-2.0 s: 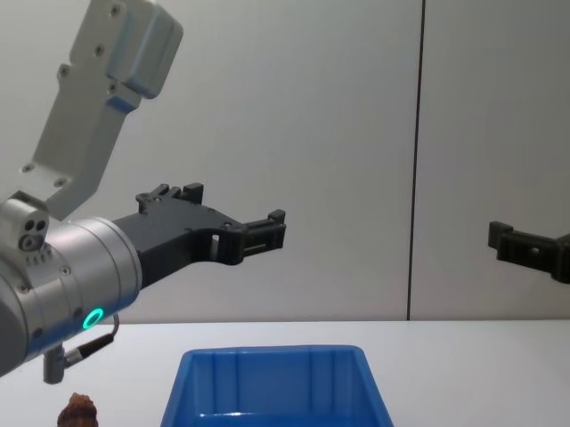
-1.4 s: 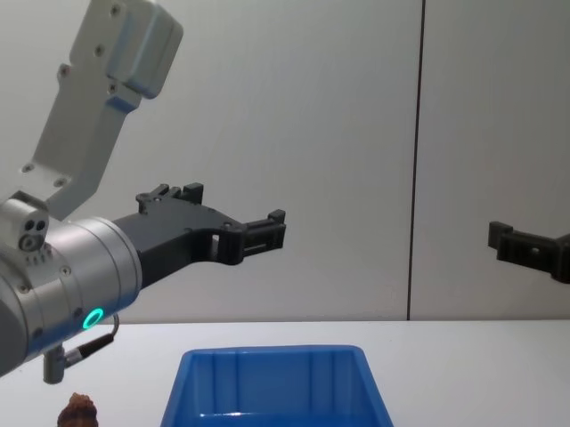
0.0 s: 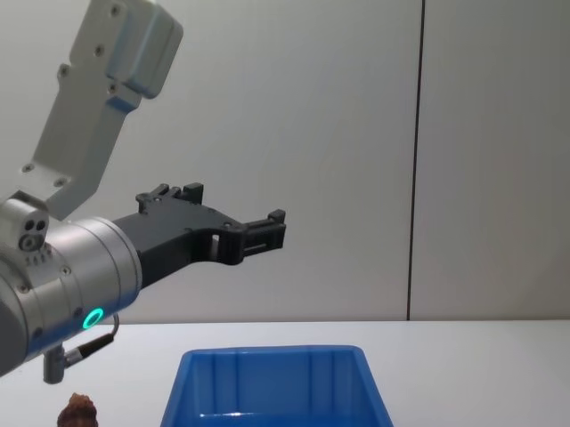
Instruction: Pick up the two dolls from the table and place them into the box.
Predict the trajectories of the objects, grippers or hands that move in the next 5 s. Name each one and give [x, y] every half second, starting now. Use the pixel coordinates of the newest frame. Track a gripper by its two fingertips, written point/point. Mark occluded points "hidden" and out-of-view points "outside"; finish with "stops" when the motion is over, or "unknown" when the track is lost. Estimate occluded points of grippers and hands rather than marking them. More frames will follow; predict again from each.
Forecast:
pink toy pig: hidden hidden hidden hidden hidden hidden [521, 278] [456, 252] [354, 282] [332, 339] [311, 423]
right gripper: outside outside outside outside outside outside [519, 292]/[543, 278] [456, 266]/[481, 253] [358, 296]/[380, 281] [335, 350]/[356, 333] [326, 375]/[374, 343]

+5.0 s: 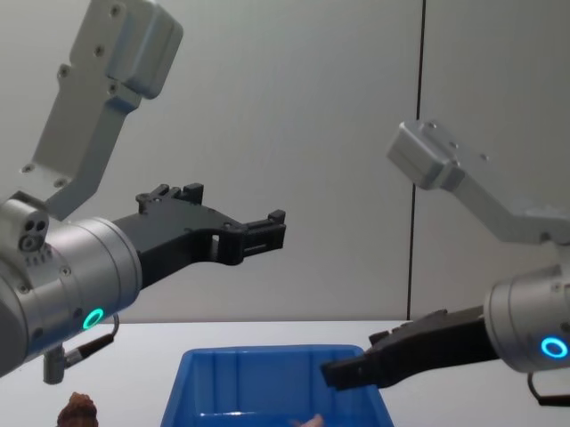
right gripper: [326, 375]/[374, 343] [333, 350]/[396, 318] [416, 300]/[482, 279] [481, 384]/[550, 352] outside [512, 425]/[564, 425] [487, 425]/[546, 425] [463, 425]/[524, 425] [444, 425]/[504, 425] outside outside

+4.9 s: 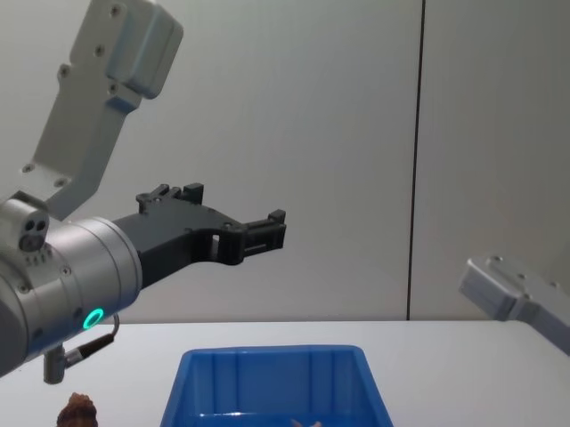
round blue toy: hidden hidden hidden [460, 410] [438, 310] [391, 297] [354, 331] [329, 366] hidden hidden hidden
right gripper: outside outside outside [440, 423]/[464, 404] [418, 322]/[444, 303] [373, 306]/[398, 288] [336, 339]/[359, 320] [302, 371]/[334, 345] [311, 368]/[353, 338] [346, 348]/[397, 318] [381, 328]/[440, 298]

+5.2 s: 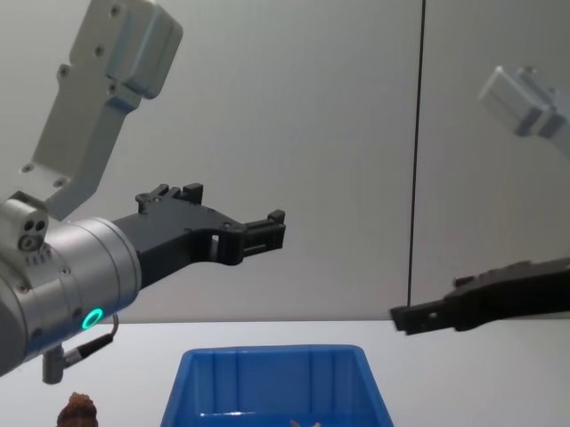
left gripper: [196, 195]/[279, 229] [150, 227]/[233, 258] [95, 274]/[181, 301] [53, 329]/[142, 349] [51, 359]/[137, 377] [51, 386]/[134, 403] [50, 405]/[132, 414] [49, 423]/[130, 425] [54, 425]/[120, 425] [60, 425]/[109, 425] [66, 425]/[98, 425]
right gripper: [395, 320]/[458, 290] [463, 307]/[528, 283] [513, 297]/[568, 278] [530, 295]/[568, 275] [535, 294]/[568, 275] stops

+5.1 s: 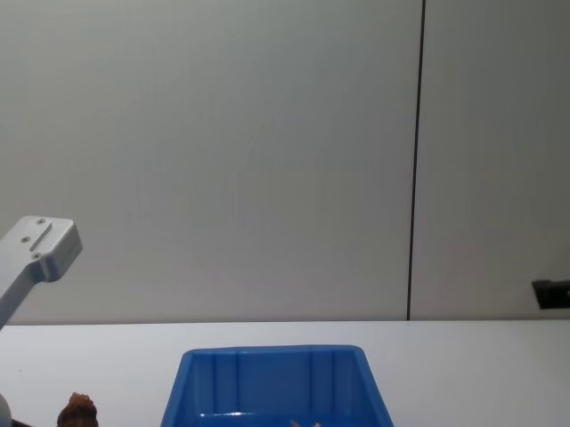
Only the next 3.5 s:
brown toy lion: [77, 416] [79, 411] [87, 372] [145, 297] [215, 268] [249, 315] [244, 413] [233, 419]
left gripper: [68, 425]/[96, 425] [70, 425]/[98, 425] [85, 382]/[111, 390] [146, 301]/[168, 306] [217, 269]/[237, 275] [247, 295]/[273, 302] [237, 303]/[291, 317] [217, 270]/[276, 280]

